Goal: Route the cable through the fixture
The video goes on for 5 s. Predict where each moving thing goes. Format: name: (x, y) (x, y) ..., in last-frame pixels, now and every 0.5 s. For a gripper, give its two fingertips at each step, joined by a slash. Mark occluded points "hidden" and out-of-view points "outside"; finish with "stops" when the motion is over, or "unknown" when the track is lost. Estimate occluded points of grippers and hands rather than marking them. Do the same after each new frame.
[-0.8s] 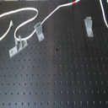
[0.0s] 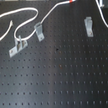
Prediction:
white cable with red mark: (44, 19) (44, 18) (44, 18) (43, 17) (43, 17) stops
robot gripper: outside outside outside outside (79, 3)/(79, 1) (83, 5)/(83, 3) (86, 6)/(85, 4) (89, 7)/(89, 5) (89, 10)/(88, 7) (88, 12)/(87, 10) (84, 14)/(84, 11)

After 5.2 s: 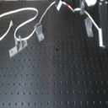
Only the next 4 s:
robot gripper: (82, 14)/(82, 11) (82, 15)/(82, 13) (78, 17)/(78, 14) (79, 18)/(78, 15) (81, 20)/(81, 17) (83, 22)/(83, 19) (81, 23)/(81, 20) (79, 24)/(79, 21) (80, 24)/(80, 21)

